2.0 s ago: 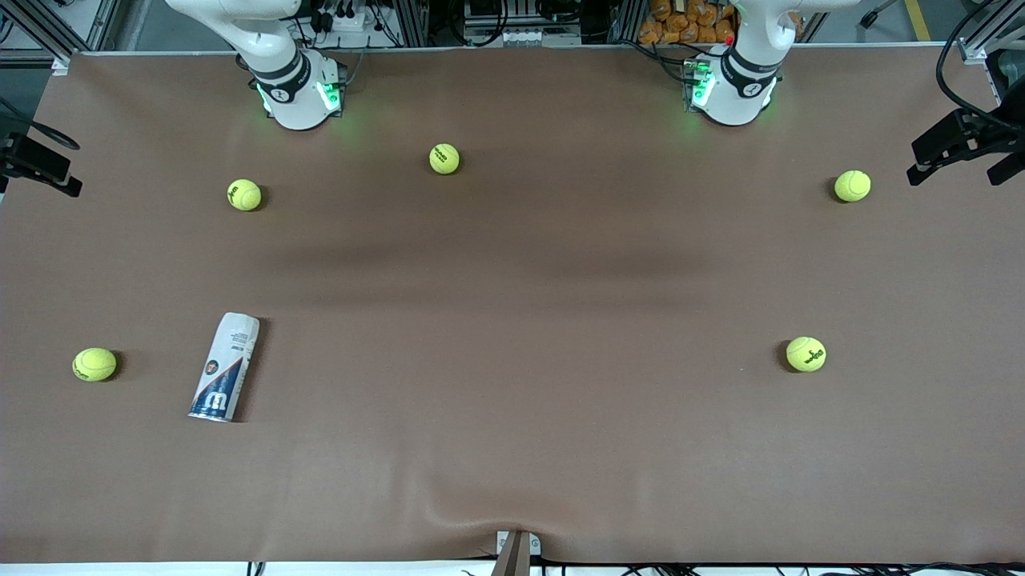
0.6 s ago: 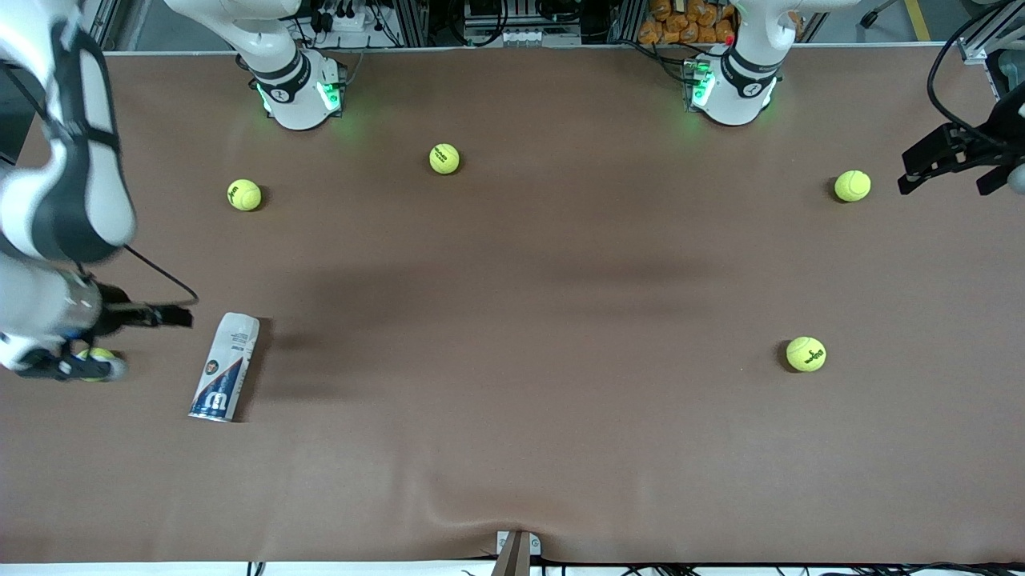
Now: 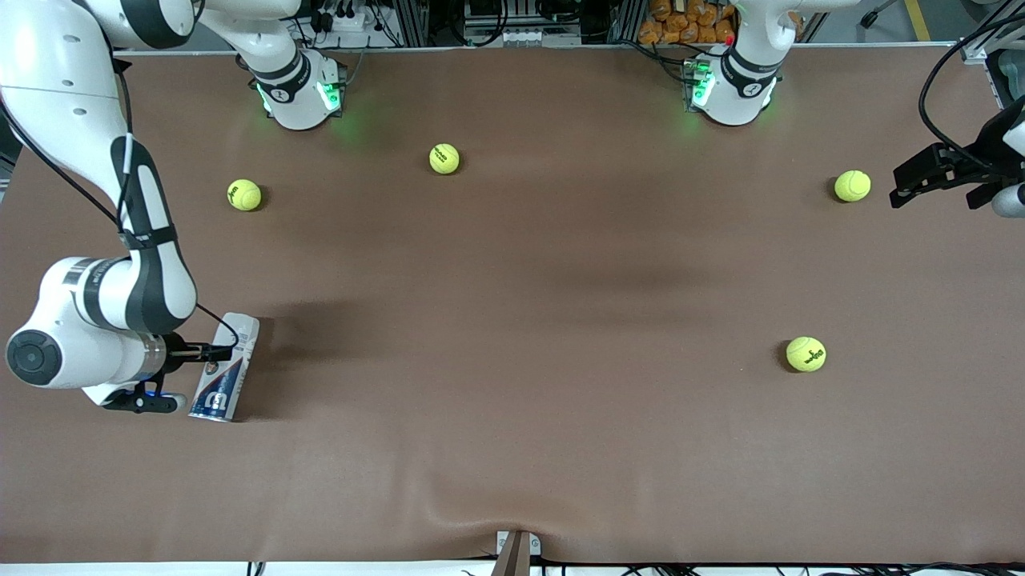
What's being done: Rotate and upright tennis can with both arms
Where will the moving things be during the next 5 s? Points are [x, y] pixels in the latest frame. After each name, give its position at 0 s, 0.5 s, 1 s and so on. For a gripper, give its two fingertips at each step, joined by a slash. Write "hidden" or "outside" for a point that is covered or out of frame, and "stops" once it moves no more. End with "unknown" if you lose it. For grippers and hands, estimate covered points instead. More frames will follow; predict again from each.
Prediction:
white and blue tennis can: [224, 366] [224, 366] [226, 368] [232, 374] [259, 383] [356, 370] [444, 342] [484, 316] [491, 324] [492, 336] [492, 321]
robot's left gripper: [896, 202]/[967, 202] [896, 203]/[967, 203] [896, 203]/[967, 203] [896, 204]/[967, 203] [896, 204]/[967, 203] [895, 204]/[966, 203] [891, 206]/[962, 206] [888, 209]/[958, 209] [879, 212]/[948, 211] [818, 228]/[874, 231] [754, 253]/[795, 259]
robot's right gripper: [183, 351]/[227, 353] [203, 359]/[244, 360] [209, 363]/[250, 363] [215, 366]/[249, 364] [239, 388]/[273, 370] [343, 383]/[364, 348] [424, 363]/[432, 326] [481, 339]/[478, 304] [493, 340]/[491, 302] [450, 323]/[465, 279] [282, 370]/[326, 336]

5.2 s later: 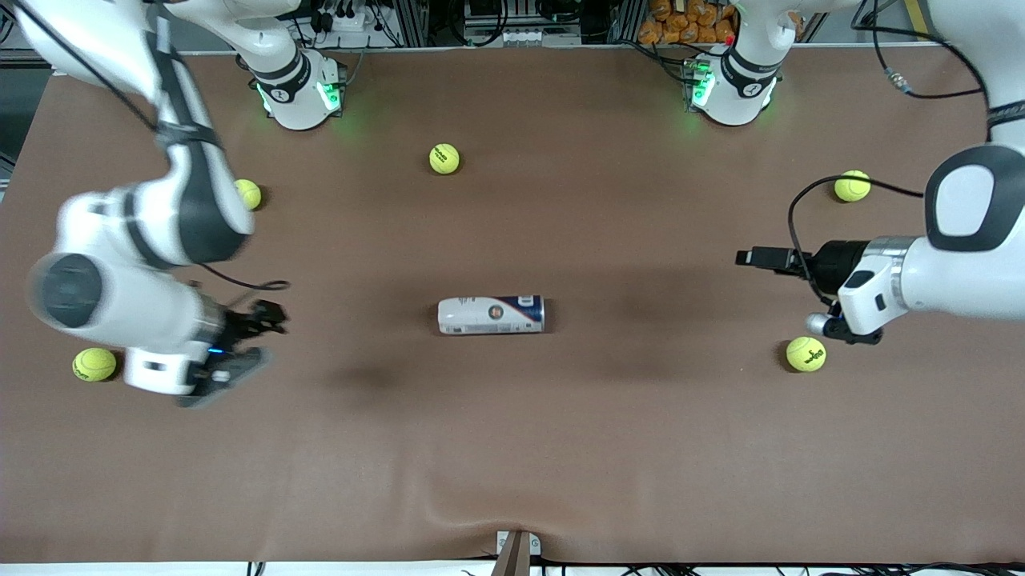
white and blue tennis can: [492, 315] [492, 294] [492, 280] [492, 294] [492, 304] [492, 294] [492, 291] [492, 293] stops
robot's left gripper: [737, 259]/[773, 268] [692, 280]/[718, 289] [647, 272]/[668, 282] [629, 270]/[642, 281] [587, 288]/[599, 295] [571, 293]/[581, 302] [548, 287]/[558, 294] [540, 286]/[550, 292] [535, 292]/[544, 298] [528, 293]/[534, 297] [525, 299]/[526, 299]
robot's right gripper: [230, 360]/[277, 331] [104, 284]/[165, 270] [39, 205]/[104, 207] [39, 202]/[102, 208] [23, 187]/[88, 195] [23, 185]/[88, 192] stops

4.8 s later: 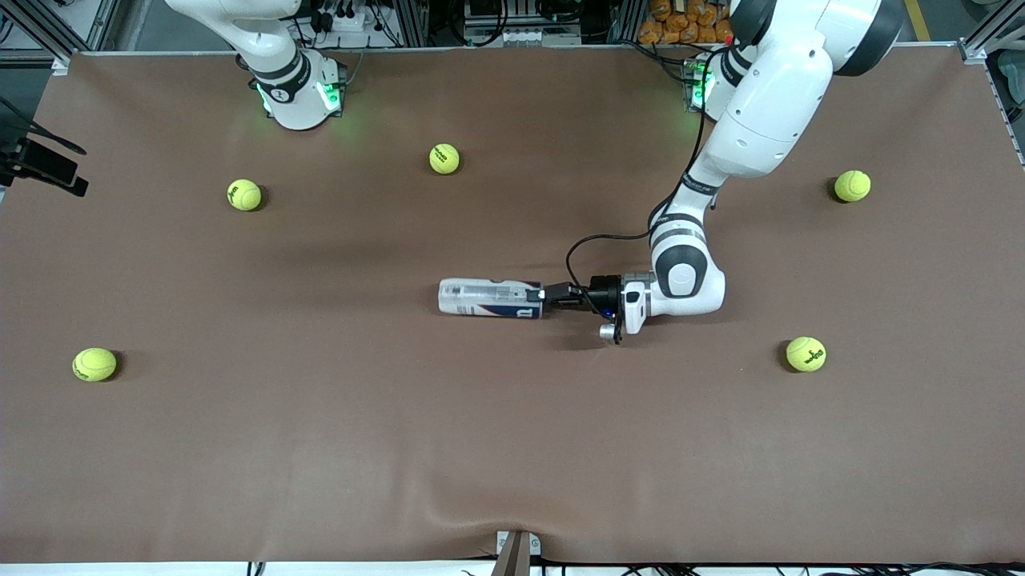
white and blue tennis can: [490, 298] [484, 300] [473, 292] [487, 286] [500, 279] [507, 268] [514, 257] [520, 251] stops
robot's left gripper: [527, 297]/[529, 299] [519, 299]/[520, 300] [507, 292]/[508, 293] [504, 282]/[506, 282] [515, 285]/[517, 285] [509, 277]/[511, 277] [514, 255]/[516, 254] [512, 251]/[514, 250] [510, 252]/[513, 251] [507, 251]/[511, 249] [498, 256]/[517, 247]

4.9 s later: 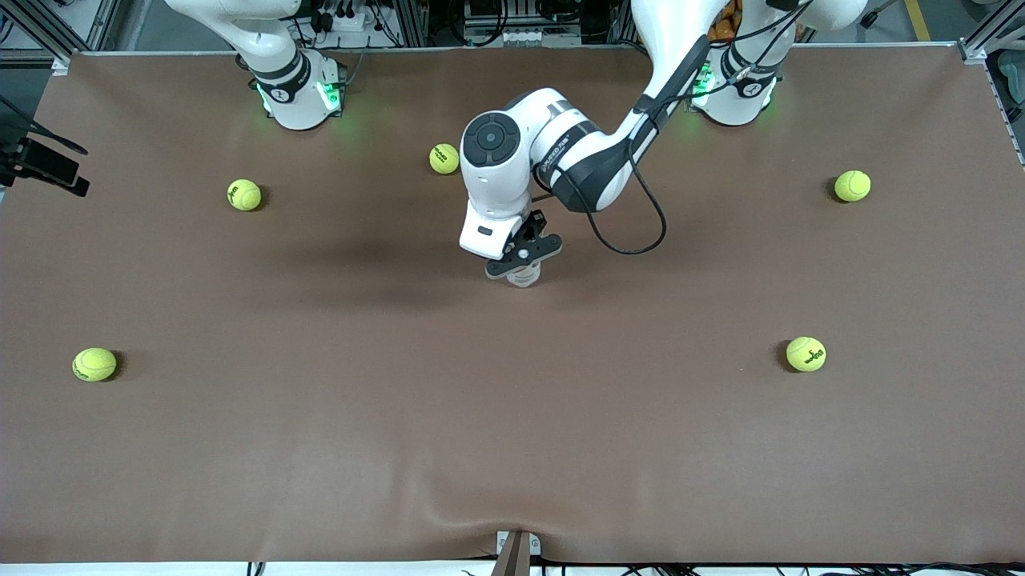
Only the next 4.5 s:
robot's left gripper: [500, 255]/[518, 248] [484, 252]/[519, 238] [511, 254]/[561, 238] [594, 289]/[648, 271] [664, 320]/[718, 301] [760, 305]/[818, 291] [823, 225]/[891, 214] [865, 223]/[933, 214] [874, 231]/[942, 224] [886, 229]/[957, 227]

